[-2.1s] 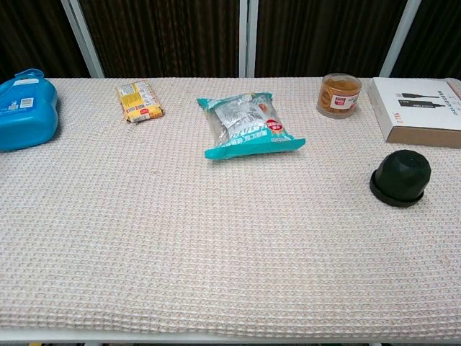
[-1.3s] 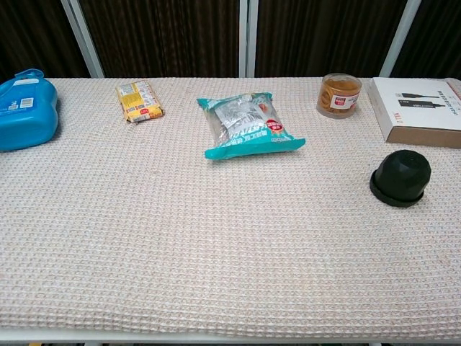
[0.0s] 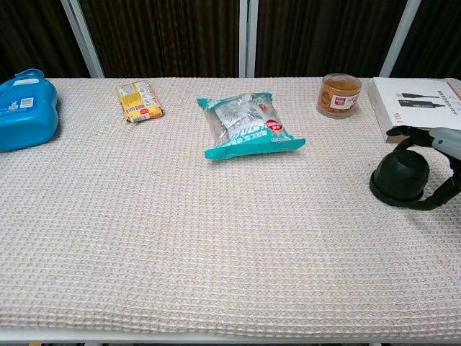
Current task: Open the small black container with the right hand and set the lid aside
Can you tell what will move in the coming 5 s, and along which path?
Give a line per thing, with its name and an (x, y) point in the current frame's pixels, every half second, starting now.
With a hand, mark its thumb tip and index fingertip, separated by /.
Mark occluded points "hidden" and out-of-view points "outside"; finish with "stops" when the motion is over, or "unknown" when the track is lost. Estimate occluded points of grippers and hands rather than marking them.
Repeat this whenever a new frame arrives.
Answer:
black dice cup lid: (401, 176) (401, 176) (401, 175) (401, 175) (401, 174) (405, 137) (416, 58) (426, 9) hidden (426, 41) (402, 91)
black dice cup base: (396, 187) (396, 187) (396, 187) (396, 187) (395, 186) (398, 149) (409, 70) (421, 17) hidden (422, 53) (396, 104)
right robot hand: (408, 205)/(387, 133) (401, 203)/(384, 133) (399, 205)/(383, 137) (397, 205)/(381, 138) (395, 203)/(380, 137) (397, 168)/(382, 106) (407, 94)/(391, 44) (419, 42)/(403, 0) outside (421, 78)/(402, 15) (397, 127)/(376, 73)

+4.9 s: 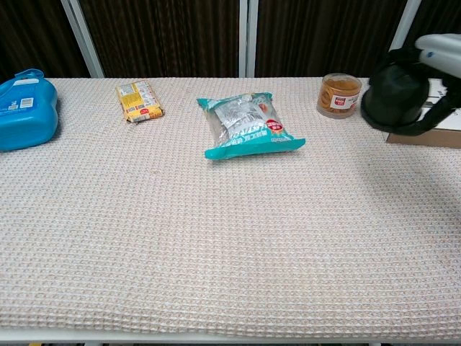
black dice cup lid: (397, 94) (421, 79) (405, 99) (399, 98) (358, 128) (406, 145) (418, 160) (402, 175) (401, 182) (402, 182) (405, 175)
black dice cup base: (391, 107) (416, 92) (399, 112) (394, 111) (352, 141) (400, 157) (412, 172) (398, 187) (395, 192) stops
right robot hand: (391, 130)/(372, 76) (421, 117)/(393, 63) (407, 135)/(380, 82) (403, 135)/(374, 82) (359, 164)/(330, 114) (407, 179)/(377, 131) (418, 193)/(389, 142) (404, 206)/(373, 146) (406, 208)/(372, 136) (405, 204)/(375, 130) (410, 195)/(382, 117)

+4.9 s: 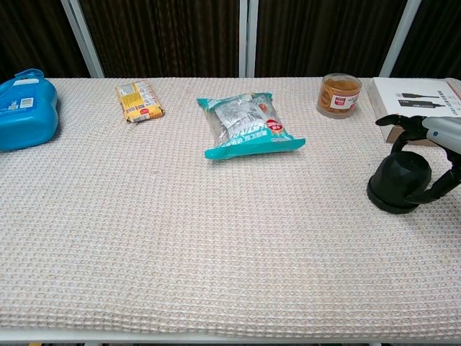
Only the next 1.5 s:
black dice cup lid: (401, 180) (425, 156) (454, 165) (452, 178)
right robot hand: (405, 199)/(376, 123) (430, 177)/(405, 94) (456, 184)/(439, 104) (460, 182)/(446, 102)

